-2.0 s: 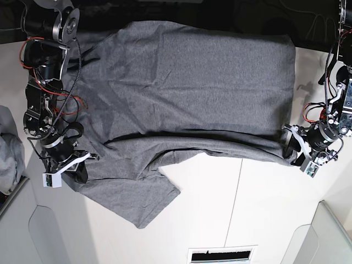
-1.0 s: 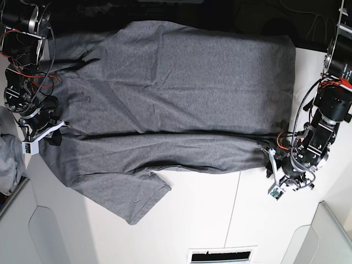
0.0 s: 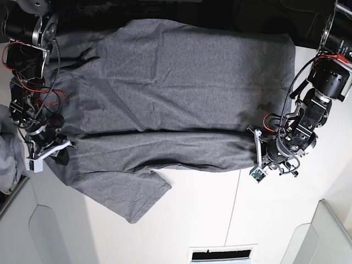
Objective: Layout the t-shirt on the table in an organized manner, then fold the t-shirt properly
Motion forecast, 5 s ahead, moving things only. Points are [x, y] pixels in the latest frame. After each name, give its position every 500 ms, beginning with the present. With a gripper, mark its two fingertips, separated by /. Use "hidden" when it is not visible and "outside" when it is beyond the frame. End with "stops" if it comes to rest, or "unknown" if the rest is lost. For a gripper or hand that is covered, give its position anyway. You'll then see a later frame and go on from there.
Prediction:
grey t-shirt: [160, 104] [160, 104] [158, 106] [158, 106] [157, 106] [156, 107] [155, 108] [155, 109] [153, 110] [154, 111] [156, 112]
robot's left gripper: [249, 163]/[248, 162] [241, 166]/[241, 166] [238, 175]/[237, 175] [243, 180]/[243, 180] [239, 155]/[238, 154] [227, 172]/[227, 172] [244, 187]/[243, 186] [249, 176]/[248, 176] [243, 141]/[242, 141] [254, 124]/[253, 124] [255, 125]/[254, 125]
robot's right gripper: [66, 168]/[66, 168] [77, 157]/[76, 157] [68, 151]/[68, 151] [73, 176]/[73, 176] [88, 171]/[88, 171] [89, 162]/[89, 162] [69, 160]/[68, 160] [75, 177]/[75, 177] [134, 184]/[134, 184] [116, 167]/[116, 167] [106, 173]/[105, 174]

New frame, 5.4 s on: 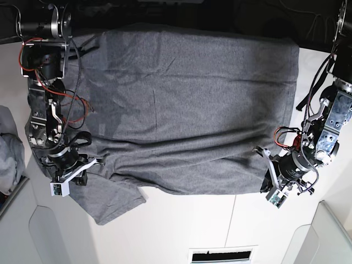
grey t-shirt: [158, 113] [158, 113] [158, 114] [160, 114] [161, 116] [159, 122] [158, 128] [156, 135] stops
robot's left gripper: [254, 185]/[253, 185] [234, 165]/[233, 165] [225, 163]/[224, 162] [233, 177]/[232, 177] [233, 177]/[233, 176] [241, 106]/[241, 105] [237, 128]/[237, 128] [248, 158]/[248, 158] [248, 157]/[247, 156] [269, 115]/[269, 115] [298, 89]/[286, 81]
robot's right gripper: [84, 187]/[84, 187] [81, 131]/[81, 131] [81, 124]/[80, 124] [80, 156]/[80, 156] [80, 161]/[80, 160] [71, 116]/[71, 116] [71, 124]/[71, 124] [67, 164]/[67, 164] [59, 155]/[59, 155] [47, 103]/[47, 103] [38, 61]/[29, 61]

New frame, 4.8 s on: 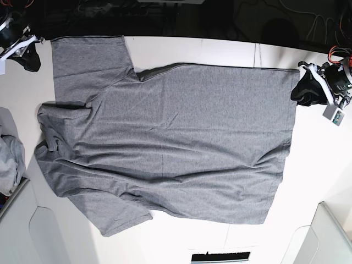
grey t-shirt: [158, 136] [158, 136] [158, 136] [158, 136] [158, 136] [158, 136] [158, 136] [158, 136] [159, 134] [159, 130] [160, 125]
robot's left gripper: [295, 103]/[287, 97] [296, 87]/[284, 79] [299, 79]/[284, 71] [306, 83]/[291, 77] [295, 73]/[281, 67] [288, 81]/[274, 75] [290, 82]/[275, 77] [279, 77]/[278, 77] [276, 82]/[275, 82] [301, 84]/[300, 84] [305, 86]/[304, 86]
robot's right gripper: [37, 73]/[36, 73] [32, 61]/[18, 61] [39, 53]/[26, 52] [49, 52]/[36, 50] [57, 52]/[45, 50] [63, 52]/[50, 50] [63, 52]/[50, 50] [67, 48]/[66, 48] [69, 47]/[68, 47] [69, 33]/[68, 33] [79, 22]/[78, 22]

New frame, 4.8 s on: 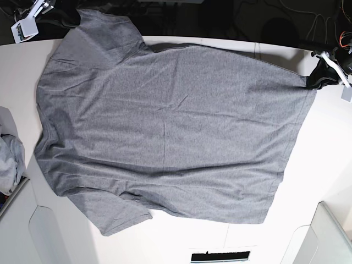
grey t-shirt: [159, 127] [162, 124] [159, 136] [157, 148] [155, 156] stops
robot's left gripper: [306, 87]/[305, 86] [320, 91]/[319, 91] [312, 115]/[310, 114] [289, 140]/[288, 140] [285, 157]/[284, 157] [289, 149]/[279, 146] [303, 124]/[293, 124] [296, 122]/[284, 121] [298, 127]/[284, 128] stops
robot's right gripper: [75, 24]/[75, 24] [84, 24]/[83, 24] [68, 72]/[67, 72] [42, 132]/[41, 132] [34, 166]/[34, 166] [42, 162]/[29, 161] [22, 90]/[11, 87] [35, 82]/[21, 79] [43, 81]/[29, 77] [48, 81]/[34, 76] [48, 88]/[35, 83]

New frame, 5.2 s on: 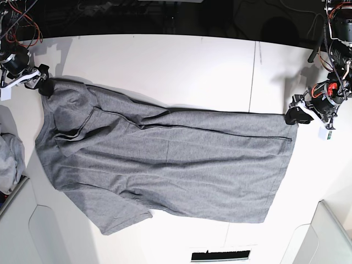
grey t-shirt: [155, 157] [156, 157] [154, 150] [152, 134] [153, 123] [153, 118] [153, 116] [148, 115] stops
robot's left gripper: [297, 126]/[283, 126] [287, 140]/[272, 138] [287, 135]/[285, 134] [287, 110]/[285, 109] [282, 87]/[281, 86] [280, 78]/[279, 77] [284, 78]/[274, 70] [287, 109]/[276, 100] [286, 155]/[271, 147] [287, 167]/[278, 163] [265, 124]/[253, 112]
robot's right gripper: [48, 95]/[36, 89] [62, 97]/[48, 92] [57, 89]/[56, 88] [40, 70]/[38, 70] [31, 72]/[30, 72] [28, 65]/[27, 65] [30, 65]/[24, 65] outside [15, 152]/[6, 149] [22, 165]/[14, 160] [31, 168]/[24, 163]

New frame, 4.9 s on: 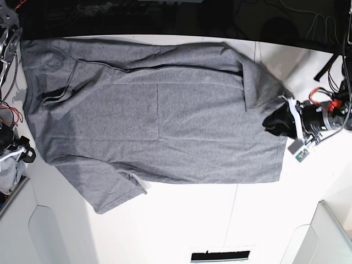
robot's left gripper: [265, 131]/[258, 124] [256, 122]/[239, 110] [261, 117]/[244, 106] [252, 114]/[249, 111] [255, 117]/[241, 106] [252, 109]/[248, 106] [251, 104]/[250, 103] [282, 97]/[280, 95] [312, 93]/[303, 90] [316, 110]/[298, 104] [295, 147]/[277, 140]
robot's right gripper: [32, 165]/[25, 160] [31, 169]/[24, 164] [31, 169]/[24, 164] [31, 169]/[24, 164] [31, 169]/[24, 164] [31, 169]/[24, 165] [31, 169]/[24, 165] [31, 170]/[24, 165] [31, 171]/[24, 167] [33, 173]/[20, 166] [44, 159]/[29, 156]

